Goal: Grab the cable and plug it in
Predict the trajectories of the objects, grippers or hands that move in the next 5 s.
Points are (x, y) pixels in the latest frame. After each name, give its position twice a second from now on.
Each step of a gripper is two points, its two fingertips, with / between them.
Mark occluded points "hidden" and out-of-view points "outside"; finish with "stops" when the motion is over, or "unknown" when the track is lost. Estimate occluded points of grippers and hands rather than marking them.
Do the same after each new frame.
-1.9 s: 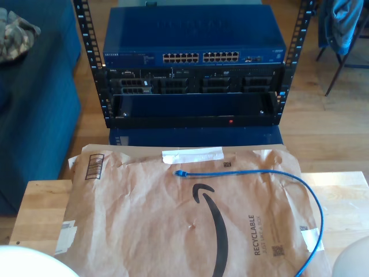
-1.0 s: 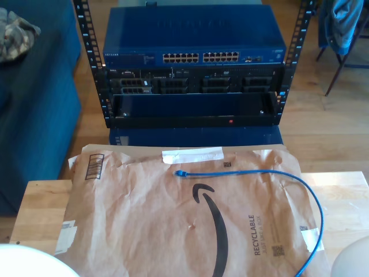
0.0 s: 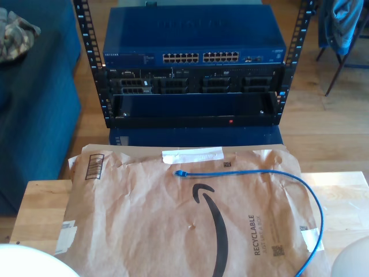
robot's left gripper: outside outside outside outside outside outside outside/(19, 244) (35, 257)/(45, 225) (49, 235)/(57, 204) stops
robot's right gripper: outside outside outside outside outside outside outside (295, 174)/(300, 205) (208, 158)/(209, 184) (202, 153)/(200, 180) (195, 163)/(190, 188)

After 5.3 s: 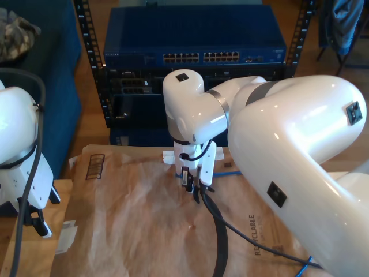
blue ethernet cable: (284, 174) (284, 174) (284, 174) (284, 175) (290, 177) (307, 184) (324, 197) (330, 190) (329, 170) (315, 151) (301, 149)
robot's left gripper: (49, 232)/(57, 202) (49, 233)/(57, 202) (49, 233)/(56, 202) (49, 232)/(56, 202) (49, 233)/(57, 203) (94, 194)/(102, 164) (118, 165)/(126, 133) (139, 144)/(146, 111) (151, 97)/(159, 61) (151, 82)/(161, 44) (173, 69)/(185, 28)
robot's right gripper: (196, 167)/(192, 188) (193, 167)/(189, 185) (193, 168)/(190, 181) (192, 172)/(190, 178) (192, 171)/(191, 174) (249, 154)/(248, 157) (288, 166)/(288, 169) (298, 157)/(298, 159) (301, 116)/(301, 119) (289, 70)/(289, 74) (268, 65)/(268, 68)

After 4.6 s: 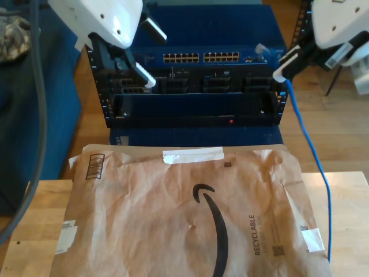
blue ethernet cable: (311, 147) (299, 150) (289, 147) (282, 151) (275, 154) (275, 154) (275, 154) (273, 155) (268, 152) (243, 136) (224, 138)
robot's left gripper: (151, 79)/(161, 40) (180, 70)/(193, 30) (188, 59)/(198, 23) (189, 61)/(198, 27) (190, 61)/(199, 31) (191, 65)/(199, 37) (193, 60)/(199, 42) (197, 54)/(199, 48) (197, 54)/(198, 50) (165, 38)/(165, 34) (151, 32)/(151, 30)
robot's right gripper: (280, 69)/(280, 72) (266, 59)/(266, 62) (251, 54)/(251, 57) (227, 58)/(226, 61) (221, 64)/(221, 67) (221, 63)/(221, 66) (220, 63)/(220, 66) (220, 62)/(220, 65) (222, 53)/(222, 69) outside/(229, 40) outside/(221, 36)

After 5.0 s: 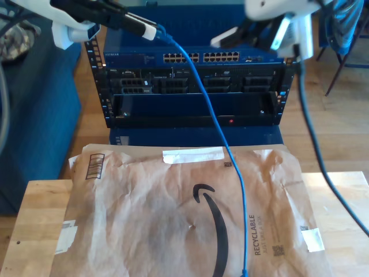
blue ethernet cable: (224, 138) (242, 130) (254, 124) (268, 126) (275, 128) (277, 127) (274, 126) (279, 125) (292, 123) (311, 125) (329, 134)
robot's left gripper: (151, 32)/(151, 30) (154, 9)/(156, 9) outside outside outside outside outside outside outside outside (90, 56)/(93, 54)
robot's right gripper: outside/(221, 36) outside/(222, 32) outside/(210, 10) outside/(182, 16) outside/(179, 1) outside outside outside outside outside/(162, 8) (242, 39)/(242, 45)

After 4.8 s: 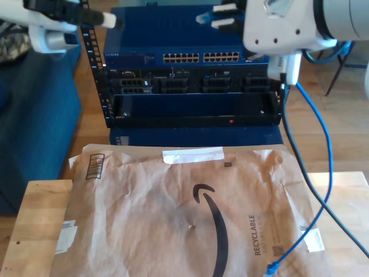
blue ethernet cable: (324, 127) (337, 143) (349, 160) (355, 172) (358, 188) (360, 191) (361, 188) (349, 183) (331, 172) (322, 177) (317, 182)
robot's left gripper: (111, 21)/(119, 26) (36, 111)/(39, 98) outside outside outside outside outside stops
robot's right gripper: (223, 16)/(222, 22) (269, 81)/(269, 86) (275, 100)/(274, 105) (278, 116)/(277, 121) (282, 135)/(281, 140) (286, 133)/(285, 138) (289, 126)/(289, 131) (284, 119)/(283, 124) (252, 102)/(251, 106) (232, 106)/(232, 111) (234, 112)/(233, 116)

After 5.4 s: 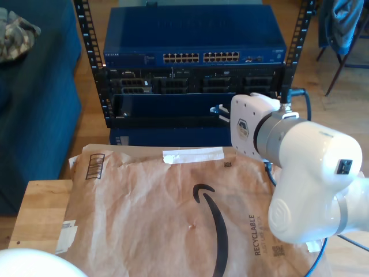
blue ethernet cable: (314, 182) (314, 182) (297, 179) (294, 167) (291, 162) (291, 159) (288, 156) (288, 153) (285, 151) (285, 145) (282, 142)
robot's right gripper: (227, 110)/(227, 114) (239, 109)/(238, 113) (209, 104)/(209, 108) (217, 84)/(217, 88) (221, 73)/(221, 77) (232, 84)/(231, 87) (238, 76)/(238, 79) (242, 76)/(241, 79) (238, 72)/(238, 75) (244, 70)/(244, 73) (241, 69)/(240, 72)

